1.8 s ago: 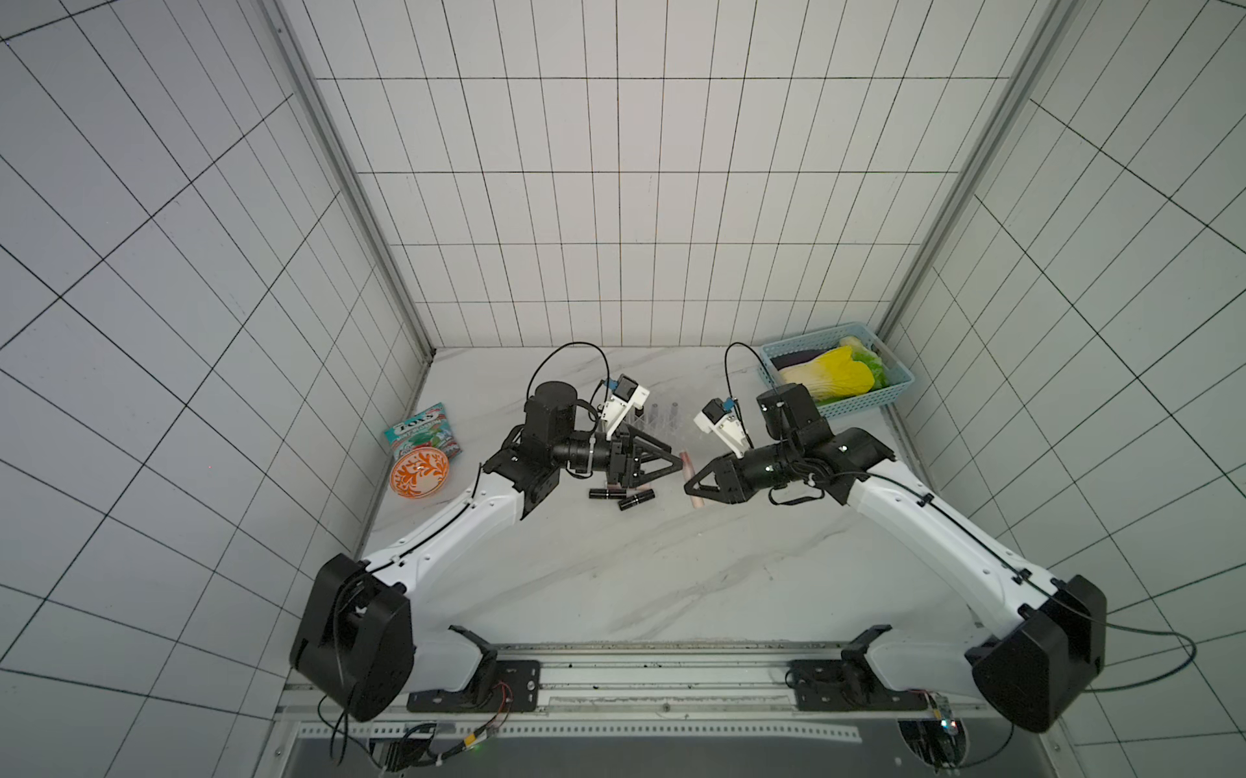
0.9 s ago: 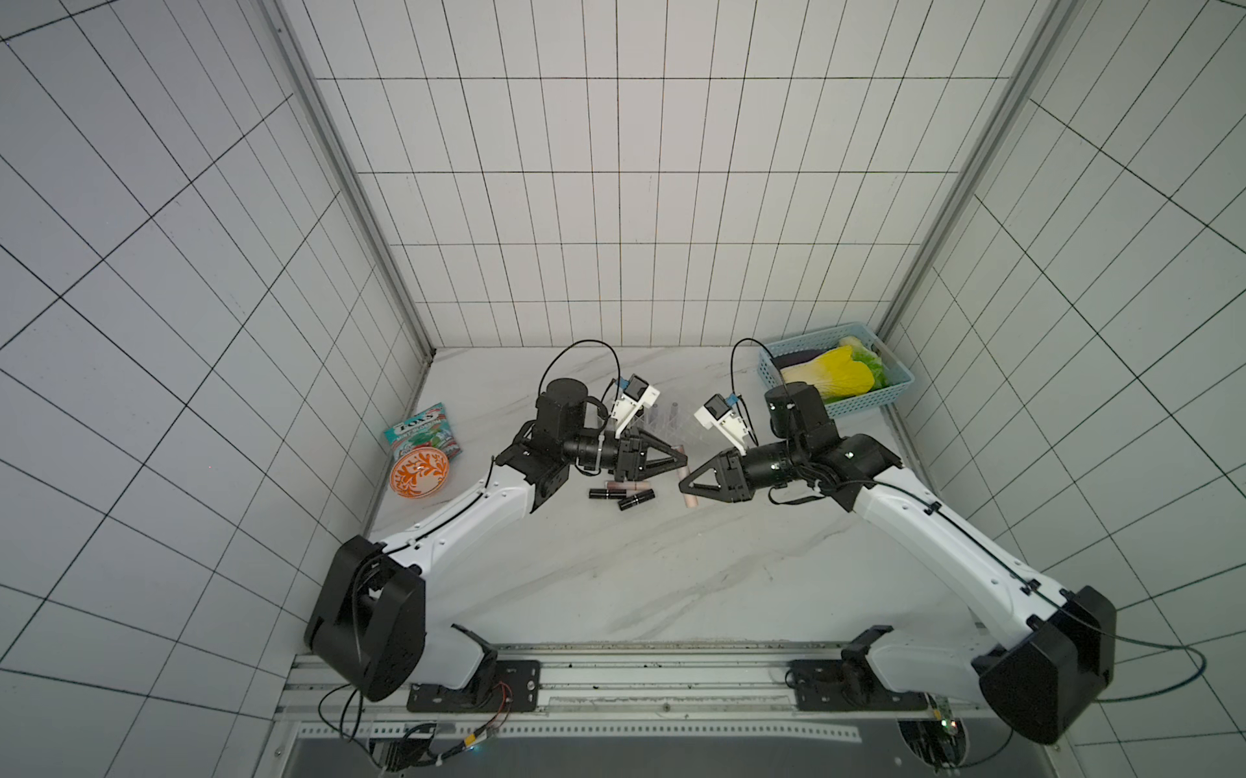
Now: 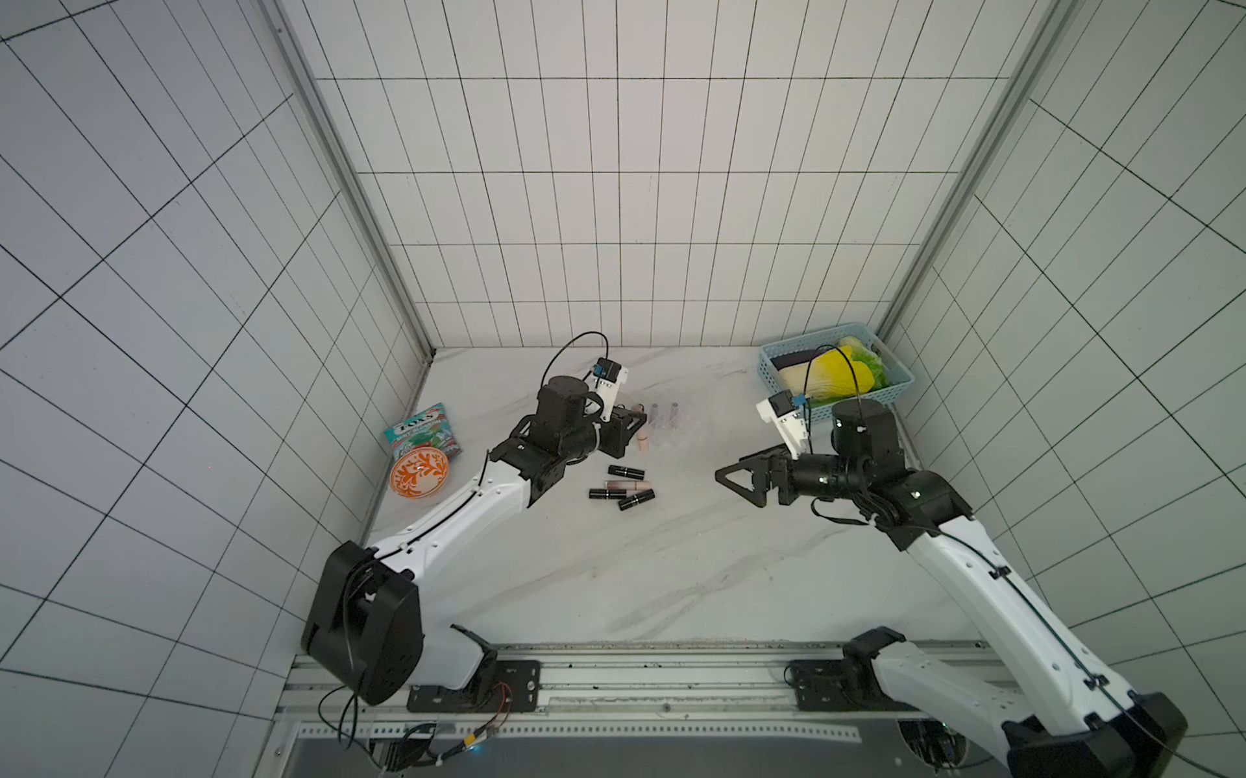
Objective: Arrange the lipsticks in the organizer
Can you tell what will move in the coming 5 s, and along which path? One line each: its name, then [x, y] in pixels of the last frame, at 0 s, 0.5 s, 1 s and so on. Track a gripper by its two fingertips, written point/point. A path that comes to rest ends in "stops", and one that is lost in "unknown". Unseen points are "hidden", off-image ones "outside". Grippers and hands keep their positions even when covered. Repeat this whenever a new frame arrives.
pink lip gloss with silver cap: [637, 428] [617, 403] [619, 401] [619, 406] [621, 415] stops
black lipstick: [637, 500] [637, 500] [637, 500] [637, 500] [637, 500] [637, 500] [637, 500] [638, 503] [640, 507] [642, 512] [652, 529]
robot's left gripper: [635, 415]/[640, 417] [609, 396]/[615, 398] [611, 386]/[617, 387] [611, 392]/[616, 393] [607, 403]/[620, 406] [582, 389]/[612, 391] [544, 435]/[571, 428] [533, 435]/[559, 427] [535, 436]/[560, 428] [535, 436]/[560, 428] [592, 475]/[615, 476]
robot's right gripper: [716, 474]/[740, 462] [724, 480]/[750, 472] [729, 484]/[754, 475] [727, 489]/[751, 480] [726, 489]/[750, 480] [692, 472]/[714, 464] [650, 485]/[668, 472] [632, 489]/[648, 472] [633, 493]/[649, 475] stops

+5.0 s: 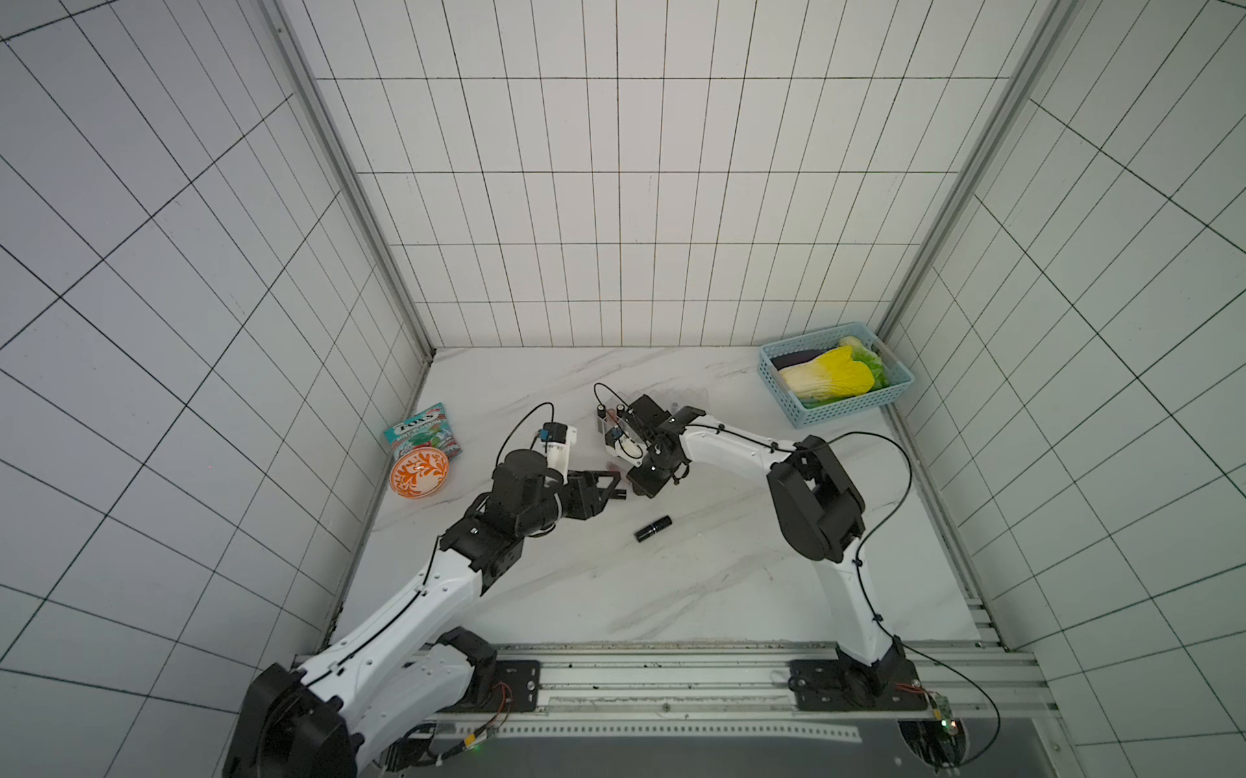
pink lip gloss tube: [627, 473] [658, 455] [697, 477] [709, 531] [699, 537] [700, 532] [699, 526] [696, 519] [657, 480] [614, 434] [615, 424]
black lipstick: [652, 529] [662, 542] [672, 554] stops
robot's left gripper: [592, 475]/[615, 476] [611, 514]/[632, 518] [634, 523]/[654, 526] [655, 528]/[675, 531] [687, 512]/[703, 515] [693, 506]/[705, 508] [696, 512]/[704, 513] [700, 512]/[703, 513] [629, 450]/[635, 450] [602, 422]/[608, 423] [617, 402]/[623, 403]
robot's right gripper: [638, 490]/[644, 484] [665, 478]/[672, 472] [704, 502]/[712, 498] [714, 557]/[722, 554] [702, 563]/[708, 560] [702, 559]/[708, 556] [700, 549]/[706, 546] [699, 549]/[705, 546] [690, 554]/[721, 539] stops

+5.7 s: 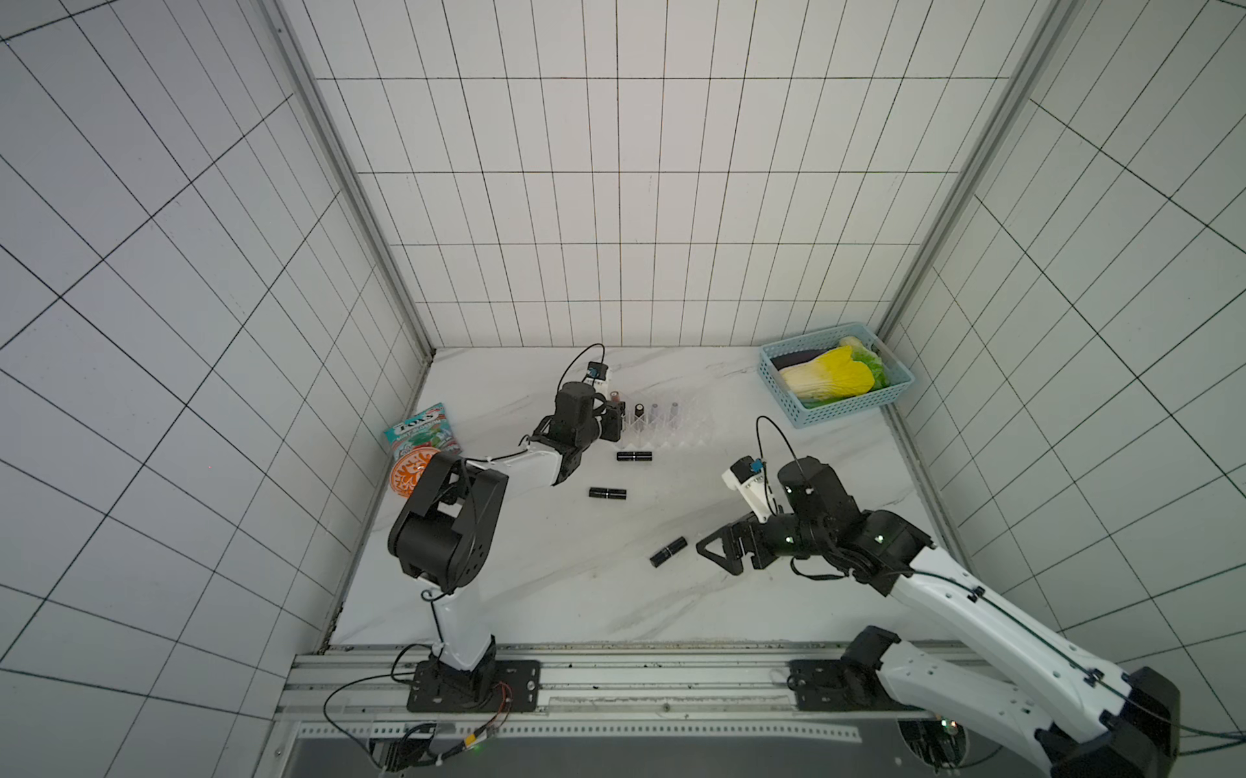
black lipstick: [670, 552] [670, 552] [670, 552] [670, 552] [668, 549] [672, 539] [681, 520] [681, 509] [680, 510] [671, 484] [650, 420]
robot's left gripper: [615, 405]/[622, 406] [614, 403]/[642, 411] [546, 423]/[577, 421] [524, 424]/[553, 420] [522, 424]/[551, 419] [524, 425]/[552, 420] [575, 438]/[599, 440] [657, 478]/[667, 492] [678, 494]/[680, 500] [667, 468]/[671, 471] [644, 402]/[649, 405]
robot's right gripper: [697, 547]/[730, 529] [696, 556]/[732, 538] [688, 573]/[723, 536] [671, 568]/[696, 526] [665, 565]/[682, 533] [677, 552]/[684, 541] [685, 505]/[693, 498] [677, 521]/[681, 513] [674, 524]/[678, 515] [684, 528]/[702, 493] [708, 522]/[737, 493]

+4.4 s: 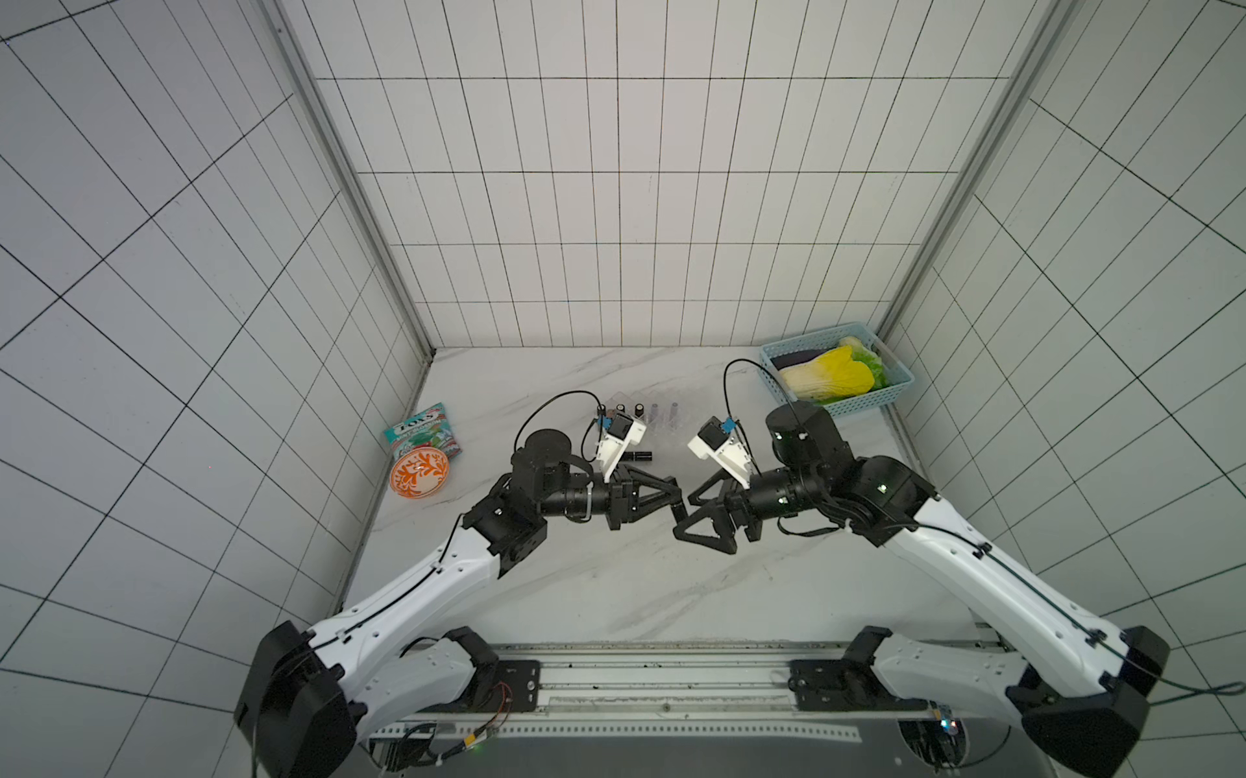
black lipstick: [677, 504] [654, 427] [643, 413] [639, 423] [639, 429] hidden hidden hidden hidden hidden [639, 432]
black lipstick with gold band: hidden [607, 494] [607, 494] [607, 494] [607, 494] [607, 494] [607, 494] [607, 494] [607, 494] [611, 490] [642, 472]
robot's left gripper: [674, 488]/[676, 492] [650, 416]/[656, 418] [640, 397]/[645, 399] [636, 405]/[642, 407] [629, 403]/[655, 411] [539, 422]/[569, 416] [501, 446]/[525, 433] [504, 448]/[526, 435] [506, 449]/[528, 435] [508, 449]/[530, 436] [559, 427]/[580, 428]
robot's right gripper: [674, 532]/[689, 500] [702, 516]/[731, 485] [724, 534]/[754, 504] [724, 533]/[754, 504] [715, 530]/[748, 505] [661, 502]/[694, 477] [624, 492]/[652, 462] [616, 497]/[640, 466] [609, 508]/[627, 484] [610, 505]/[616, 496] [646, 487]/[653, 480]

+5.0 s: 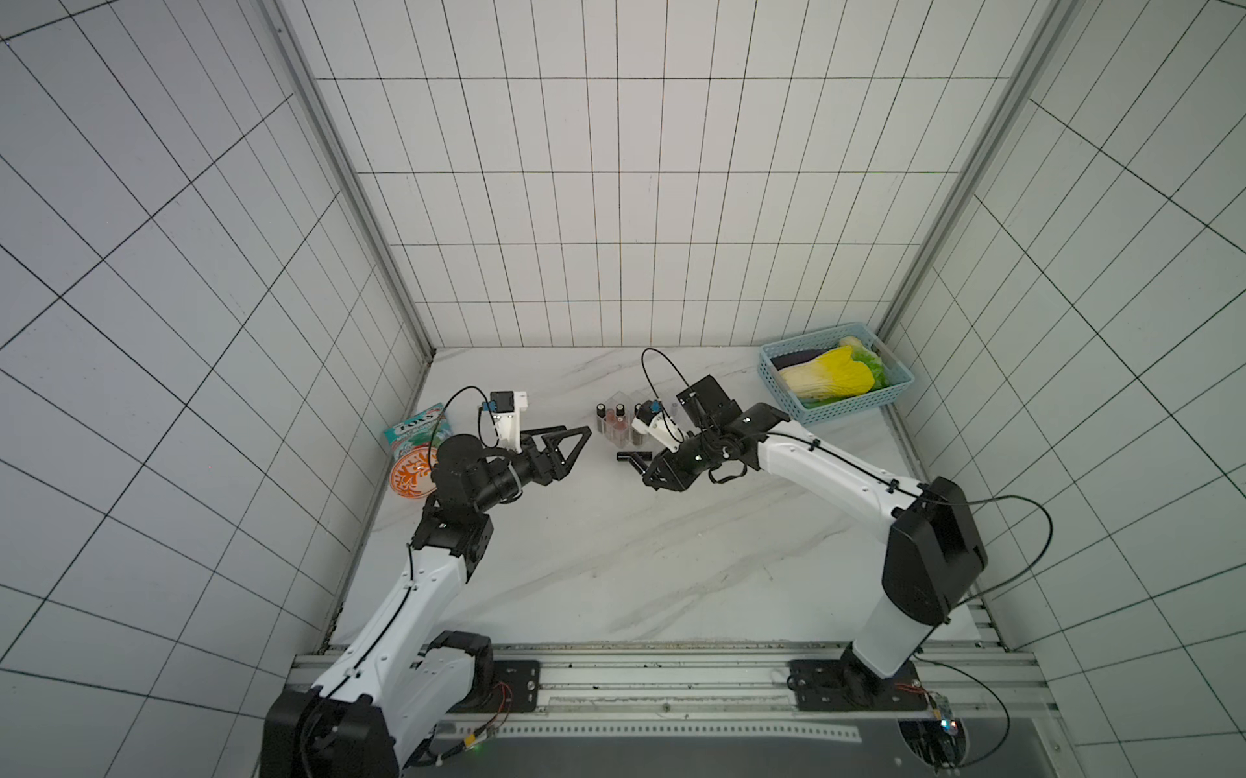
black lipstick with gold band: [644, 471] [658, 469] [664, 474] [670, 478] [648, 436] [652, 432] [655, 428] [658, 424] [658, 430] hidden hidden
robot's left gripper: [564, 428]/[586, 431] [624, 441]/[635, 453] [672, 463]/[676, 472] [673, 466]/[674, 470] [645, 424]/[651, 427] [644, 406]/[651, 408] [655, 404]/[661, 407] [652, 406]/[666, 412] [602, 389]/[626, 391] [504, 441]/[523, 429] [505, 441]/[523, 430]
robot's right gripper: [645, 483]/[651, 476] [657, 480]/[662, 473] [668, 489]/[672, 483] [667, 490]/[672, 481] [692, 492]/[721, 462] [707, 493]/[742, 466] [707, 497]/[742, 472] [705, 499]/[740, 475] [693, 498]/[729, 477] [643, 469]/[678, 444] [618, 466]/[648, 441]

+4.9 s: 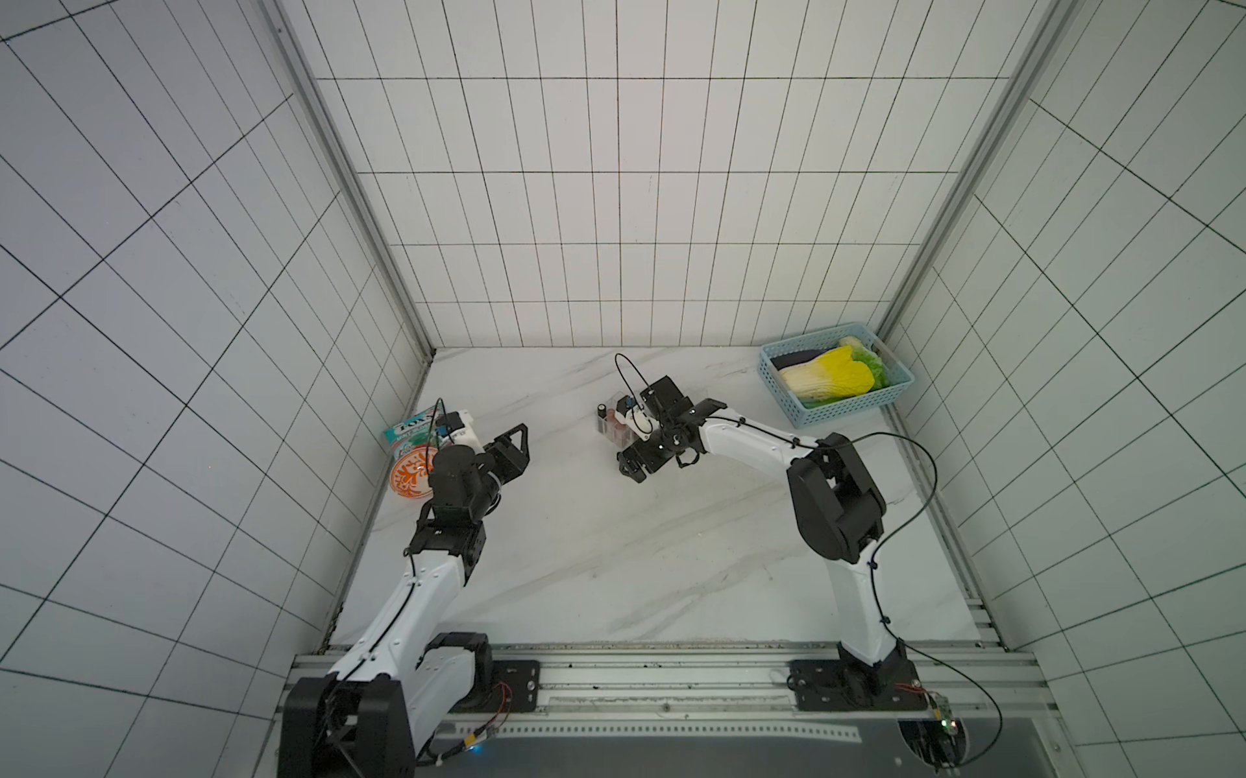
black lipstick with gold band: [635, 455] [632, 458] [626, 467] [622, 477] [622, 483] [623, 487] [636, 487] [670, 460] [683, 463] stops
robot's left gripper: [505, 441]/[523, 430] [508, 440]/[526, 429] [508, 439]/[526, 428] [510, 439]/[528, 428] [514, 440]/[531, 430] [514, 441]/[532, 430] [520, 437]/[537, 428] [565, 418]/[583, 414] [652, 441]/[659, 451] [681, 456]/[682, 461] [675, 448]/[678, 451]
robot's right gripper: [621, 470]/[652, 445] [615, 469]/[641, 446] [627, 485]/[645, 469] [627, 491]/[644, 475] [621, 492]/[647, 468] [616, 495]/[638, 472] [631, 504]/[635, 499] [662, 472]/[668, 467] [678, 465]/[682, 461] [678, 475]/[682, 471] [686, 481]/[707, 460]

